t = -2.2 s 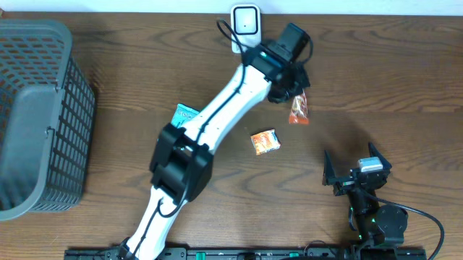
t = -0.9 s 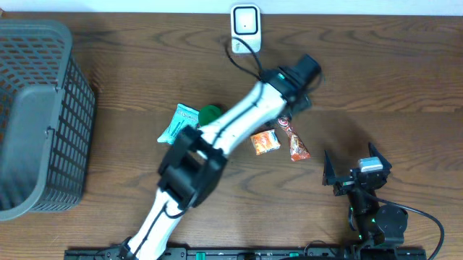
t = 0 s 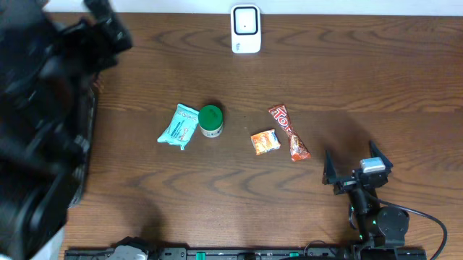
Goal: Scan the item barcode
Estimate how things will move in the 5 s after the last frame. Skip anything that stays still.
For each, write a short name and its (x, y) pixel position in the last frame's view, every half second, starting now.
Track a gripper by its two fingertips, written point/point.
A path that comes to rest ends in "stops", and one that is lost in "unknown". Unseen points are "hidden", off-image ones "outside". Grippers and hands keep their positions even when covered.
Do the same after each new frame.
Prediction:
white jar with green lid: (211, 121) (211, 121) (211, 121) (211, 121) (211, 121) (211, 121) (211, 121) (211, 121) (212, 122) (213, 123) (231, 128)
robot's left gripper: (33, 18)/outside outside/(39, 41) outside/(39, 51) outside/(20, 66) outside/(20, 67) outside/(19, 68) outside/(18, 69) outside/(10, 77) outside outside outside
robot's right gripper: (326, 149)/(367, 141) (298, 169)/(327, 153) (264, 156)/(293, 141) (208, 126)/(238, 113) (207, 102)/(242, 104) (202, 105)/(236, 108) (195, 111)/(228, 112) (193, 118)/(226, 118) (194, 119)/(226, 120) (203, 126)/(223, 128) (221, 131)/(242, 133)

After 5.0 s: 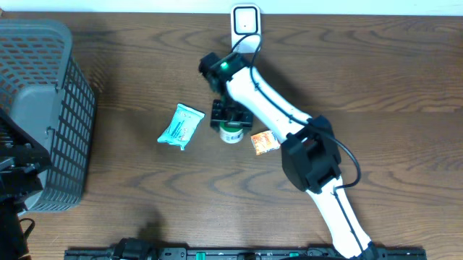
white jar with green lid: (231, 128) (250, 119) (256, 105) (237, 122) (213, 137) (190, 147) (192, 157) (190, 156) stops
teal wipes packet: (181, 126) (181, 126) (181, 126) (181, 126) (176, 124) (172, 122) (171, 121) hidden hidden hidden (171, 121)
robot's right gripper: (221, 131)/(242, 133) (238, 123)/(259, 124) (241, 105)/(263, 108) (233, 104)/(258, 106) (237, 101)/(276, 99) (214, 112)/(252, 106) (177, 143)/(209, 127) (179, 162)/(204, 136) (176, 165)/(199, 138) (180, 171)/(203, 146) (185, 171)/(203, 150)

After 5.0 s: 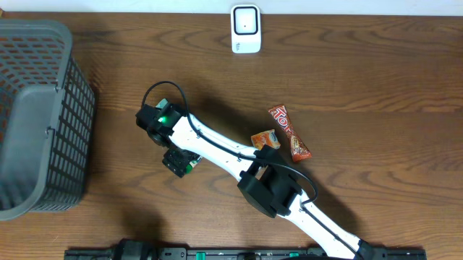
white jar with green lid: (188, 158) (204, 157) (219, 135) (222, 123) (220, 117) (223, 90) (226, 63) (228, 23) (242, 14) hidden hidden
robot's left gripper: outside outside outside outside outside (29, 164)/(79, 139) (58, 161)/(99, 136) (66, 176)/(107, 153) (70, 201)/(113, 180) stops
robot's right gripper: (185, 171)/(203, 150) (198, 174)/(221, 158) (206, 140)/(231, 138) (203, 130)/(225, 133) (207, 129)/(230, 129) (218, 120)/(241, 113) (217, 81)/(241, 70) (217, 26)/(244, 15) (234, 17)/(260, 11) (235, 20)/(260, 15) (274, 21)/(305, 16)

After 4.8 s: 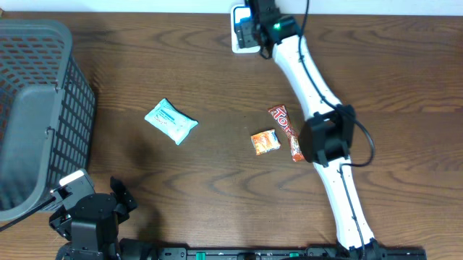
white jar with green lid: hidden hidden (435, 77) (458, 113) (454, 125) stops
robot's right gripper: (245, 30)/(271, 25) (354, 36)/(388, 35) (447, 72)/outside (456, 114)/outside (459, 110)/outside (431, 46)/outside (278, 96)/(313, 94) (245, 146)/(276, 135) (249, 145)/(278, 133) (252, 145)/(273, 136) (256, 147)/(275, 140)

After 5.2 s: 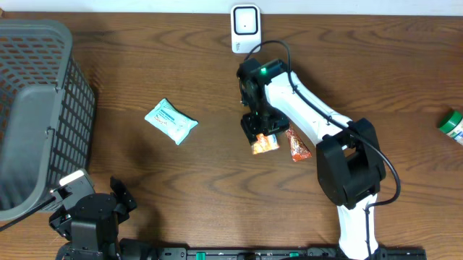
small orange packet: (264, 142) (251, 144) (251, 143) (252, 144) (252, 144) (256, 145) (258, 145) (260, 145) (264, 144) hidden (262, 99)
robot's right gripper: (251, 143)/(272, 136) (238, 139)/(269, 131) (239, 139)/(268, 130) (236, 145)/(265, 137) (235, 139)/(260, 130) (243, 139)/(260, 133) (243, 152)/(268, 137) (244, 149)/(261, 133) (254, 139)/(259, 135) (262, 90)/(268, 85) (249, 101)/(258, 94)

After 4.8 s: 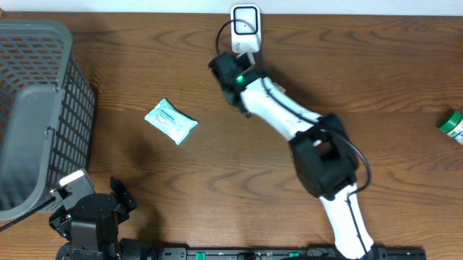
small orange packet: (273, 87) (245, 116) (242, 121) (240, 126) (238, 129) (238, 129) (239, 129) (241, 133) (245, 132) (252, 132) (253, 149)
robot's right gripper: (263, 86)/(269, 82) (221, 122)/(236, 108) (211, 138)/(229, 119) (214, 107)/(246, 115) (221, 110)/(250, 125) (227, 118)/(255, 132) (227, 124)/(254, 135) (229, 137)/(250, 143) (234, 134)/(264, 137) (241, 130)/(262, 128) (242, 148)/(264, 147)

